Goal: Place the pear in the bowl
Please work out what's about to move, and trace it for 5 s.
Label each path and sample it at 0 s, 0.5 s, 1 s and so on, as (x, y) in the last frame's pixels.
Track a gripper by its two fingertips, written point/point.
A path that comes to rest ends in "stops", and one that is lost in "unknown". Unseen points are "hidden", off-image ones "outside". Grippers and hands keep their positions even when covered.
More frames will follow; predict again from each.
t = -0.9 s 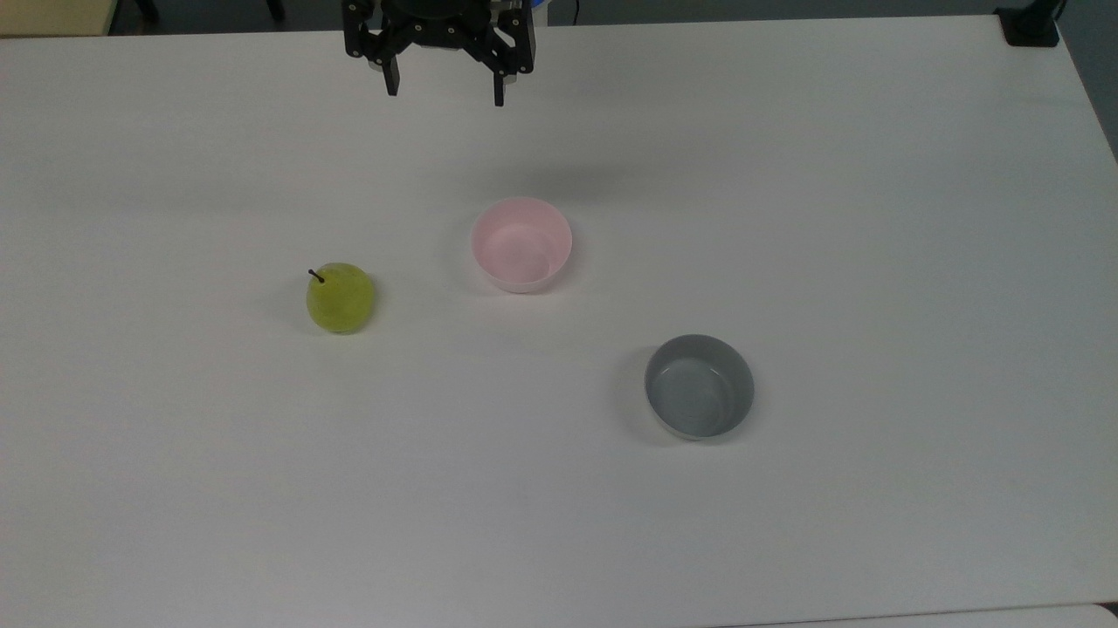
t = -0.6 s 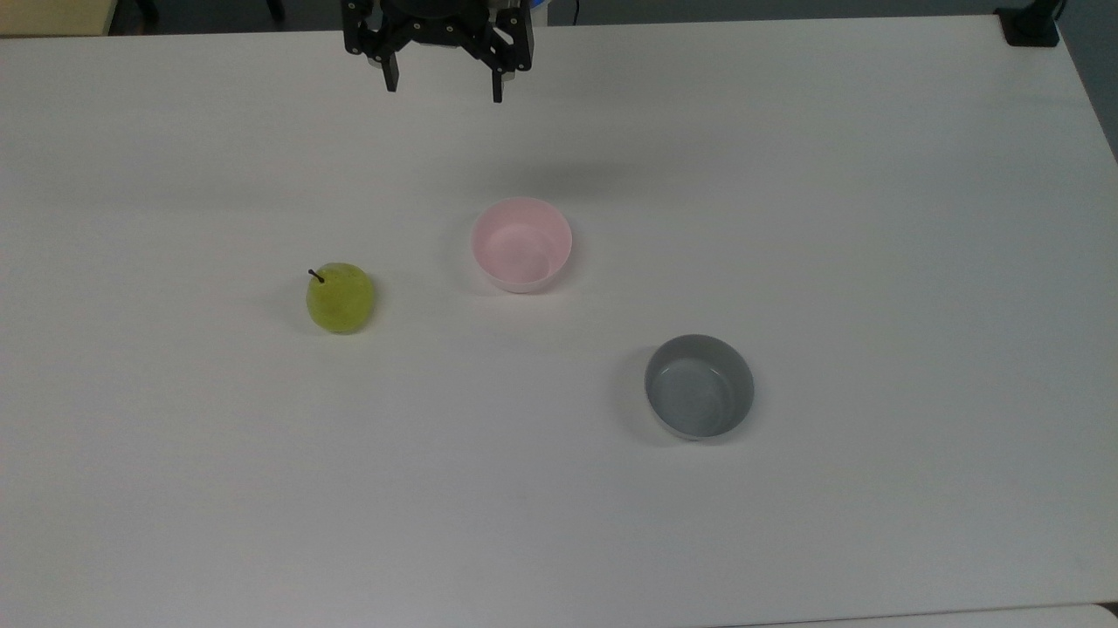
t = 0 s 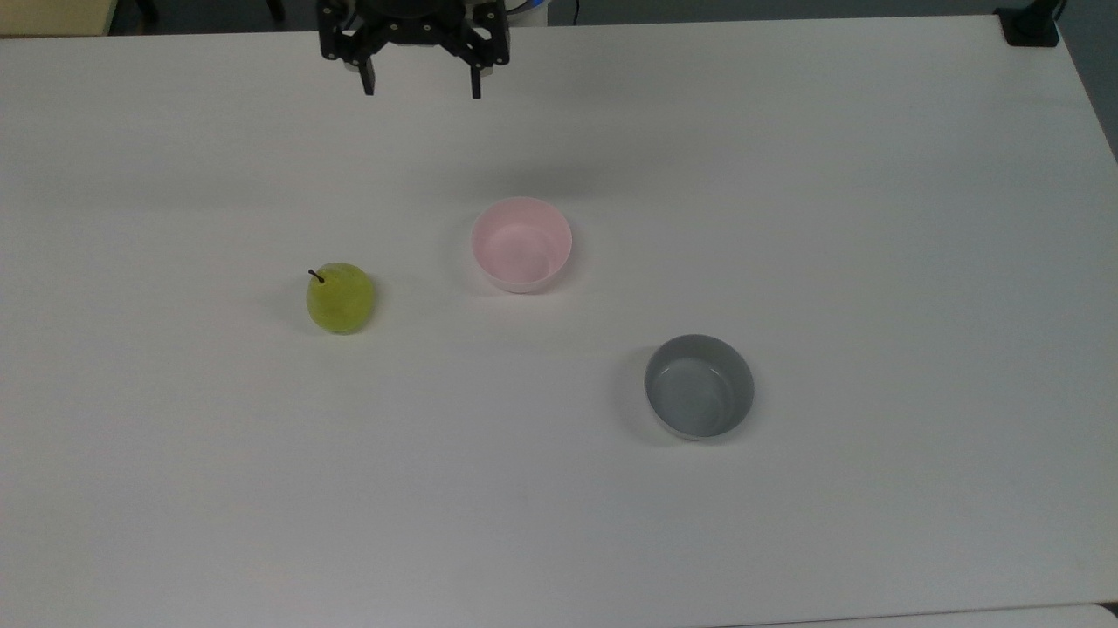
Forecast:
green pear: (341, 298) (341, 298) (341, 298) (341, 298) (343, 301) (329, 259) (440, 172) (489, 200) (520, 227) (525, 241) (525, 244)
black two-finger gripper: (370, 94)/(477, 98) (314, 171)/(415, 168) (290, 246)/(382, 244) (294, 289)/(377, 299) (303, 302)/(372, 315) (290, 260)/(361, 274) (402, 177)/(478, 181) (454, 208)/(525, 207) (487, 235)/(552, 232) (492, 248)/(556, 244) (487, 250)/(559, 246)

